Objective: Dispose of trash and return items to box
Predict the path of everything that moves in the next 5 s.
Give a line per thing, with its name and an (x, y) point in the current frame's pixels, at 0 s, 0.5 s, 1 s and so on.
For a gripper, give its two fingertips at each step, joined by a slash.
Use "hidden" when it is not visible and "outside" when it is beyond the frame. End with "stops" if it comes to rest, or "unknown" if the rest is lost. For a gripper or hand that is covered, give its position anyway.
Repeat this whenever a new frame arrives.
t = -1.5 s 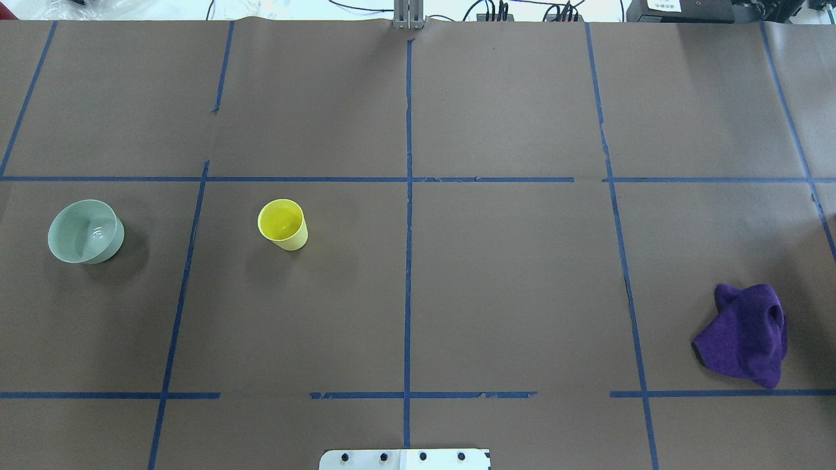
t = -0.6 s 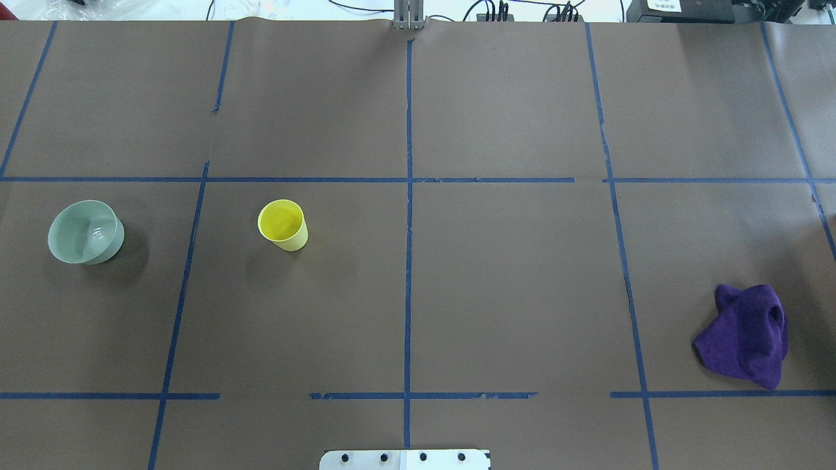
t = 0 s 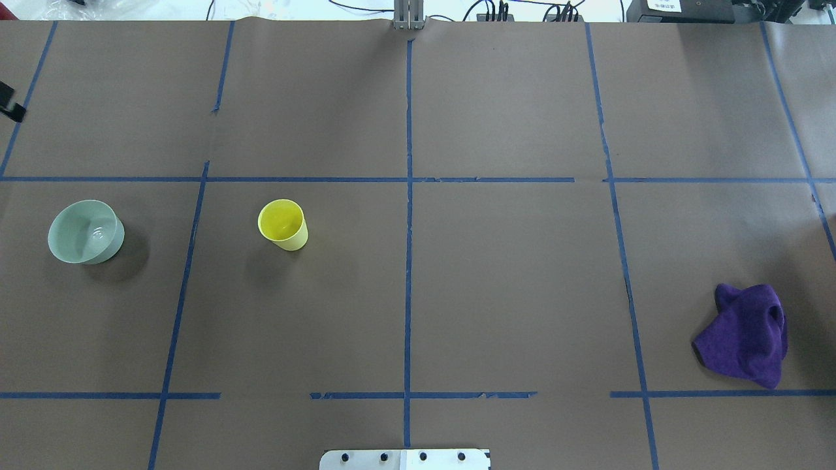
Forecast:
yellow cup: (283, 225) (283, 225) (283, 225) (283, 225) (283, 225) (283, 225) (285, 225) (289, 225) (167, 125) hidden hidden
robot's left gripper: outside/(13, 113) (155, 182)/(206, 188) (220, 226)/(269, 232) (228, 222)/(275, 229) (232, 217)/(278, 224) (236, 216)/(279, 223) (249, 226)/(280, 231) (272, 226)/(274, 226) (168, 130)/(170, 130) outside outside
robot's right gripper: outside (830, 178)/outside (825, 182)/outside (825, 183)/outside (825, 184)/outside (824, 187)/outside (822, 189)/outside (814, 193)/outside (767, 201)/(810, 202) (715, 227)/(758, 232) (696, 236)/(738, 242)

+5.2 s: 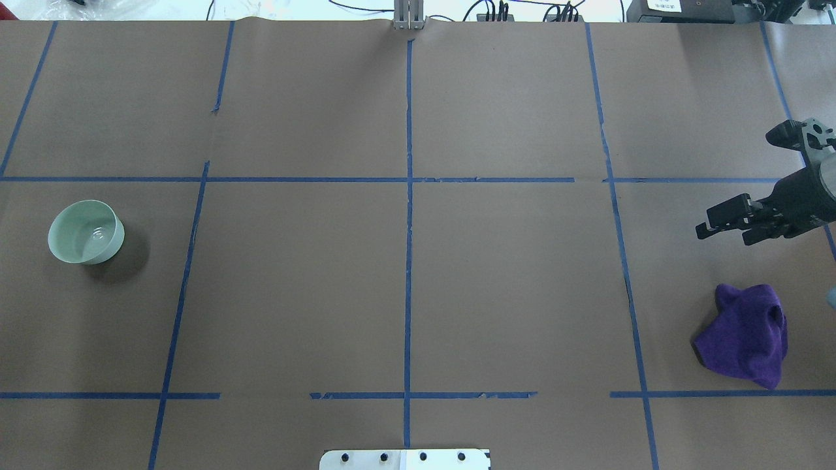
pale green bowl: (86, 232) (86, 232) (86, 232) (86, 232) (86, 232) (86, 232) (86, 232) (86, 232) (87, 231) (97, 220) (91, 197)
purple cloth: (745, 336) (745, 336) (745, 336) (745, 336) (745, 336) (745, 336) (735, 320) (756, 280) (787, 236) (822, 209) hidden
robot's left gripper: outside outside outside outside outside outside outside (21, 215)/(63, 215) (50, 217)/(79, 218) (74, 220)/(75, 220) (90, 214)/(91, 214)
robot's right gripper: (691, 239)/(734, 245) (691, 241)/(734, 247) (707, 254)/(751, 260) (735, 281)/(783, 289) (724, 301)/(773, 306) (724, 309)/(772, 314) (736, 310)/(743, 311) (760, 265)/(762, 265) (804, 227)/(806, 228) outside outside

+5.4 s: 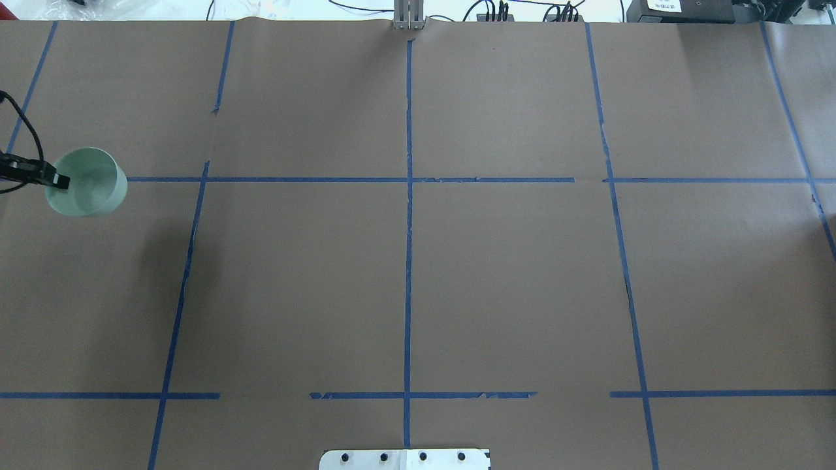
robot's left gripper: (66, 184)/(67, 184) outside outside outside outside outside outside outside outside outside outside

